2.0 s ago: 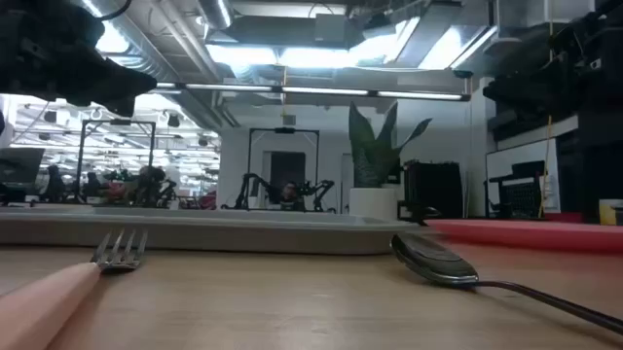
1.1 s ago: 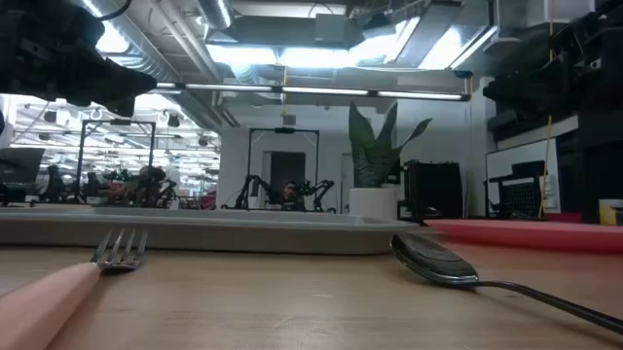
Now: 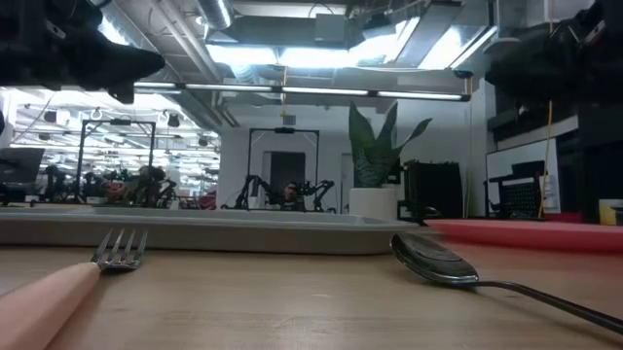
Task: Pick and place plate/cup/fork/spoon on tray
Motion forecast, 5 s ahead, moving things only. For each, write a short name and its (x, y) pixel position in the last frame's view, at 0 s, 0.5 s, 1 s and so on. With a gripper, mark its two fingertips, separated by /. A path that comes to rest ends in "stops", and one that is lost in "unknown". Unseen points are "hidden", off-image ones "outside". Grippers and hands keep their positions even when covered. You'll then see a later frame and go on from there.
pink plate: (537, 234) (537, 234) (537, 234) (537, 234) (537, 234) (537, 234) (537, 234) (537, 234) (537, 234) (535, 228) (525, 208)
robot's right gripper: (493, 69)/(486, 79) (519, 13)/(506, 24) (463, 24)/(464, 29) (482, 75)/(490, 73) (455, 151)/(461, 151) (470, 177)/(473, 178) (486, 217)/(489, 219) (485, 227)/(488, 229) (488, 227)/(490, 230) (492, 234)/(492, 236) (492, 240)/(493, 242)

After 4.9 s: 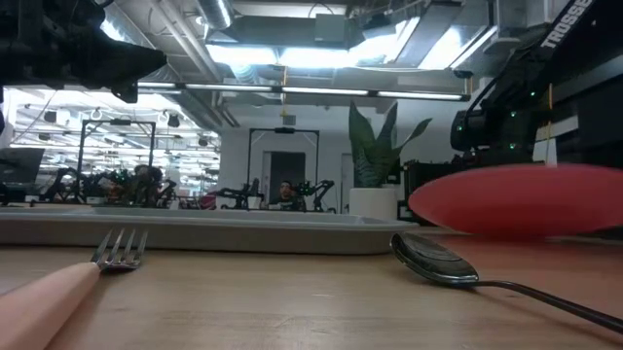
pink plate: (526, 201) (522, 234) (515, 226) (509, 218) (475, 196) (424, 163) (372, 131) (283, 139) (223, 175) (208, 185) (210, 190)
robot's right gripper: (496, 244)/(496, 247) (492, 235)/(492, 237) (493, 234)/(493, 235) (488, 220)/(488, 220) (479, 161)/(479, 161) (462, 133)/(462, 133) (393, 108)/(393, 108) (322, 125)/(323, 125) (275, 152)/(275, 152) (255, 151)/(256, 153) (248, 149)/(248, 151)

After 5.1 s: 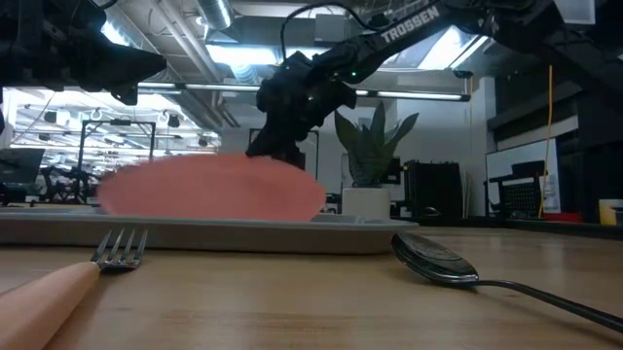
pink plate: (211, 191) (234, 209) (236, 215) (236, 215) (236, 215) (234, 215) (228, 215) (225, 215) (211, 215) (194, 214) (188, 214)
robot's right gripper: (246, 157)/(247, 159) (243, 159)/(244, 161) (271, 168)/(271, 170) (260, 197)/(261, 197) (245, 221)/(246, 221) (227, 216)/(228, 216) (198, 215)/(199, 215) (229, 222)/(229, 222) (206, 229)/(207, 229) (191, 218)/(191, 218) (208, 207)/(208, 207)

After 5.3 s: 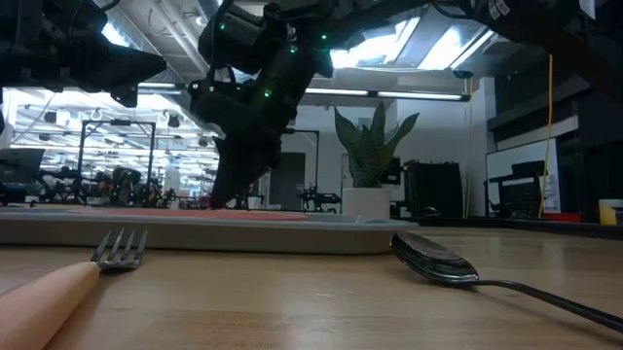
robot's right gripper: (210, 207)/(211, 207) (224, 216)/(225, 216) (213, 229)/(214, 230) (200, 224)/(200, 224) (206, 226)/(207, 226) (215, 159)/(215, 160) (366, 199)/(366, 199) (446, 71)/(446, 72) (602, 27)/(601, 28) outside outside

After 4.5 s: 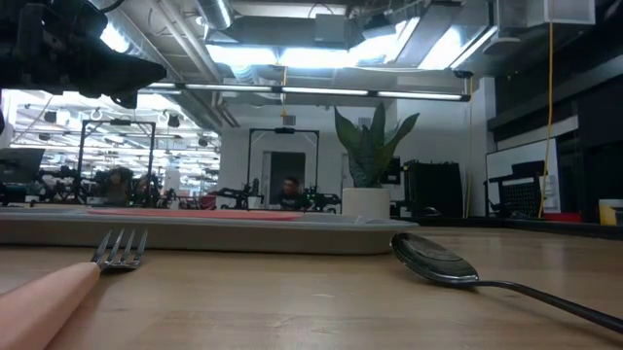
yellow cup: hidden hidden hidden hidden hidden hidden hidden hidden hidden (388, 75) (359, 126)
robot's right gripper: outside outside outside outside outside outside outside outside outside (365, 48)/(365, 48) (328, 118)/(328, 119)

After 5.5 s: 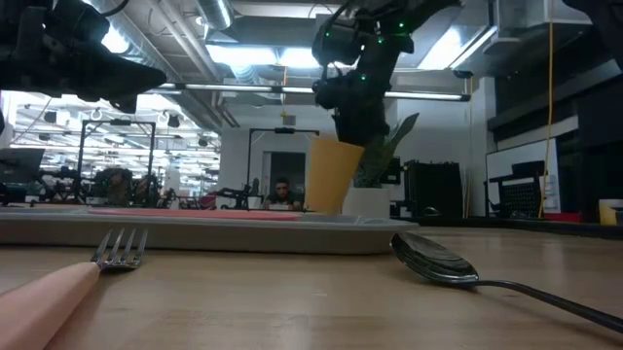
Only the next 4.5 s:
yellow cup: (331, 176) (337, 178) (333, 175) (328, 175) (334, 183) stops
robot's right gripper: (339, 170)/(339, 170) (343, 175)/(344, 175) (339, 174)/(340, 174) (336, 176)/(337, 177) (341, 182)/(342, 183) (343, 184)/(344, 184) (341, 182)/(346, 185) (337, 143)/(342, 147) (336, 111)/(342, 121) (443, 81)/(450, 94)

